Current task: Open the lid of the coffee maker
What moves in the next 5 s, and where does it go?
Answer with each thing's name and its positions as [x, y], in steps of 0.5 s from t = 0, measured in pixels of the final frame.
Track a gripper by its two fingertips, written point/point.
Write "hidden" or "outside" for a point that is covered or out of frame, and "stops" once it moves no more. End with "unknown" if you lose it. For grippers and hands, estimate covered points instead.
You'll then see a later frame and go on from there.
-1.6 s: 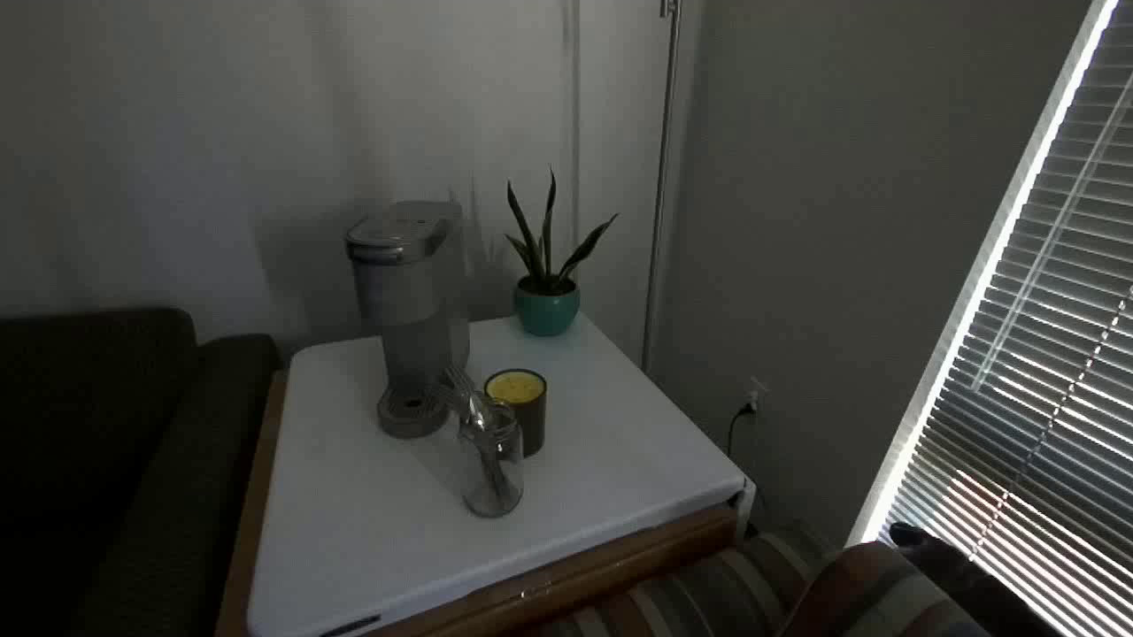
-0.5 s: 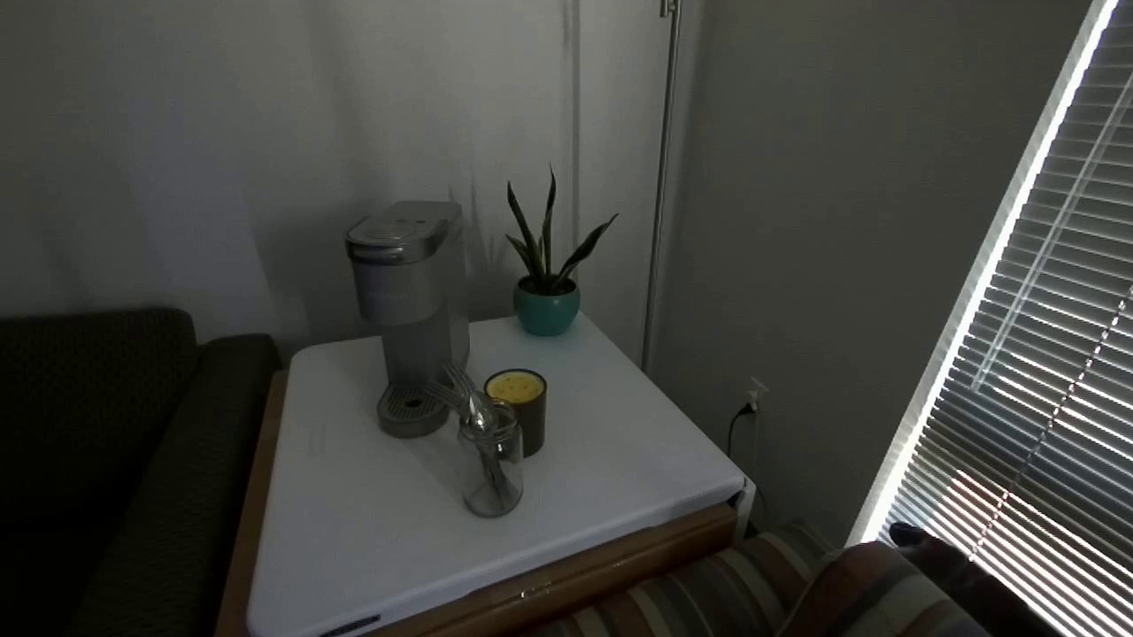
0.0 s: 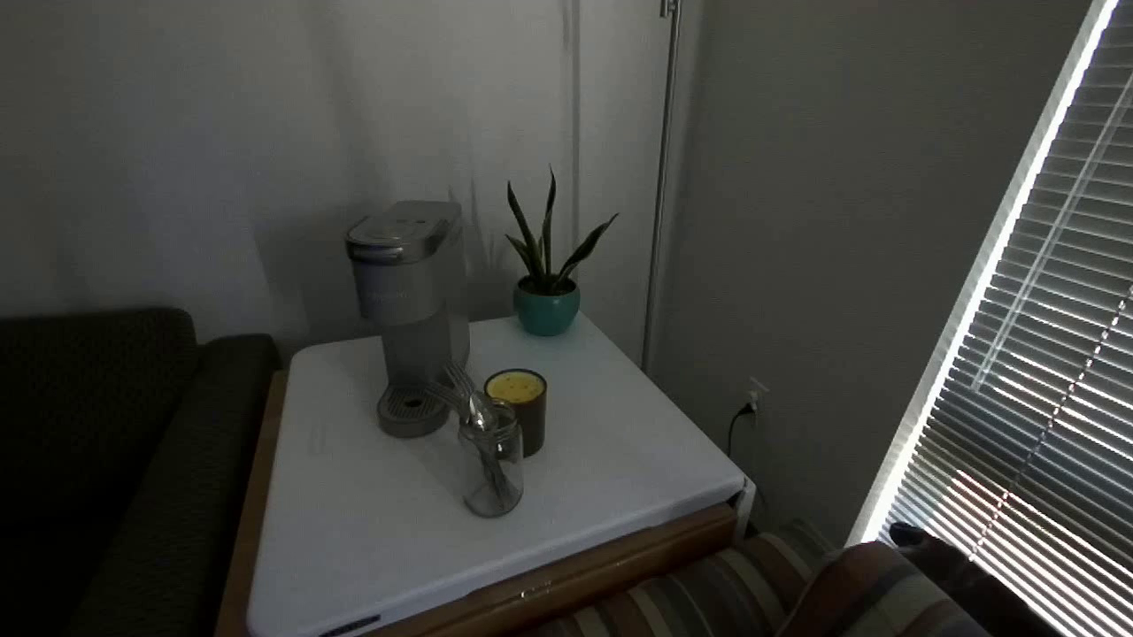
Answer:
black robot gripper: outside outside outside outside outside outside outside outside [92, 205]/[80, 163] [100, 208]/[86, 161] [126, 256]/[139, 194]

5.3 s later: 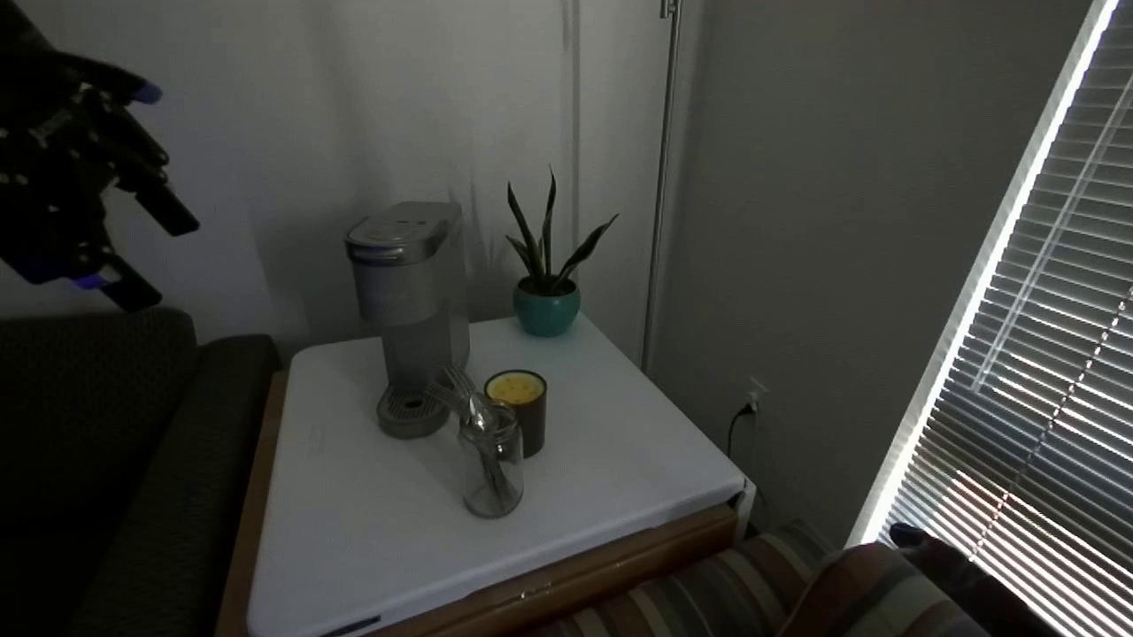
black robot gripper: [147, 303]/[188, 228] [156, 284]/[186, 216] [189, 244]/[218, 163] [204, 254]/[226, 172] [218, 265]/[233, 182] [235, 275]/[243, 192] [280, 285]/[281, 207] [318, 289]/[312, 218] [325, 266]/[316, 213] [343, 264]/[336, 220] [368, 273]/[363, 232]

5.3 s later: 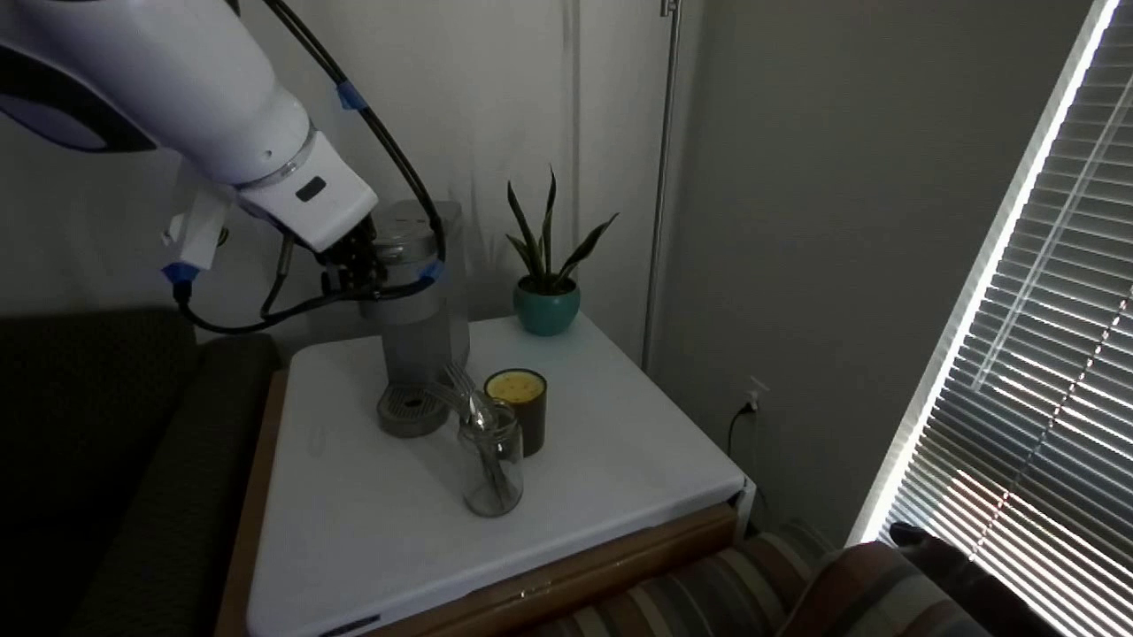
gray coffee maker lid: [397, 235] [398, 235] [400, 235] [402, 235] [405, 234] [405, 230] [404, 225] [403, 220] [398, 212] stops
black robot gripper: [381, 278]/[375, 237] [390, 272]/[384, 230] [400, 266]/[392, 223] [409, 260]/[401, 216] [418, 251]/[409, 211] [412, 239]/[403, 200] [405, 227]/[395, 190] [399, 215]/[389, 181] [392, 203]/[388, 177] [386, 190]/[386, 172] [381, 170]/[388, 156]

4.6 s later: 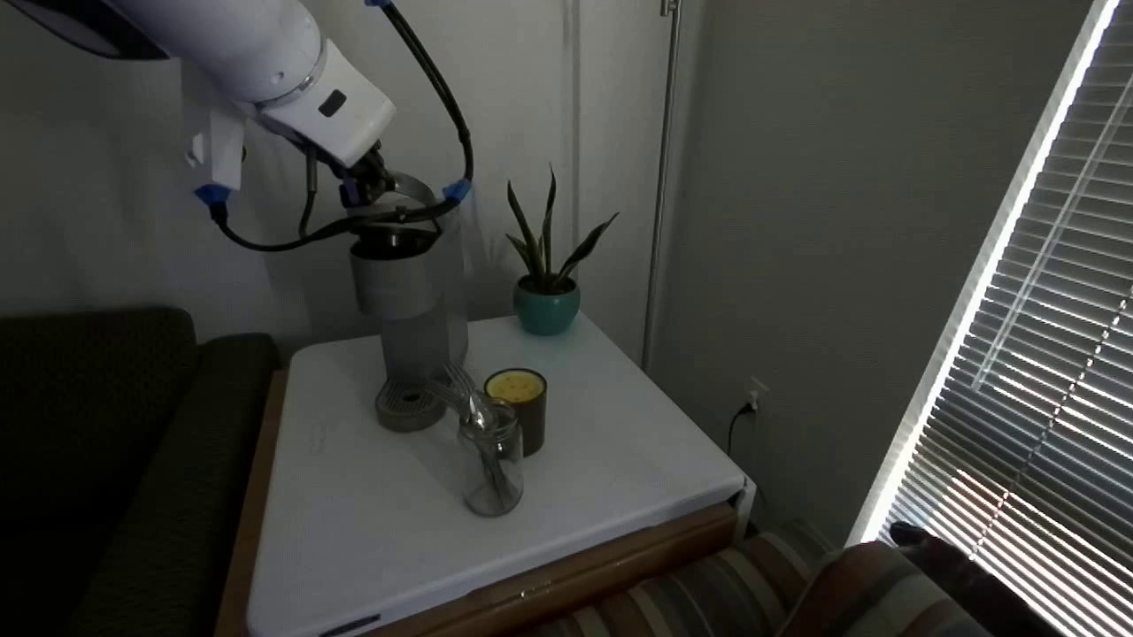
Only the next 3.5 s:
black robot gripper: [384, 188]/[386, 172] [380, 166]/[389, 152] [385, 154]/[401, 143] [408, 179]/[429, 170] [401, 233]/[419, 218] [401, 248]/[416, 227] [399, 237]/[412, 197] [395, 228]/[405, 173]

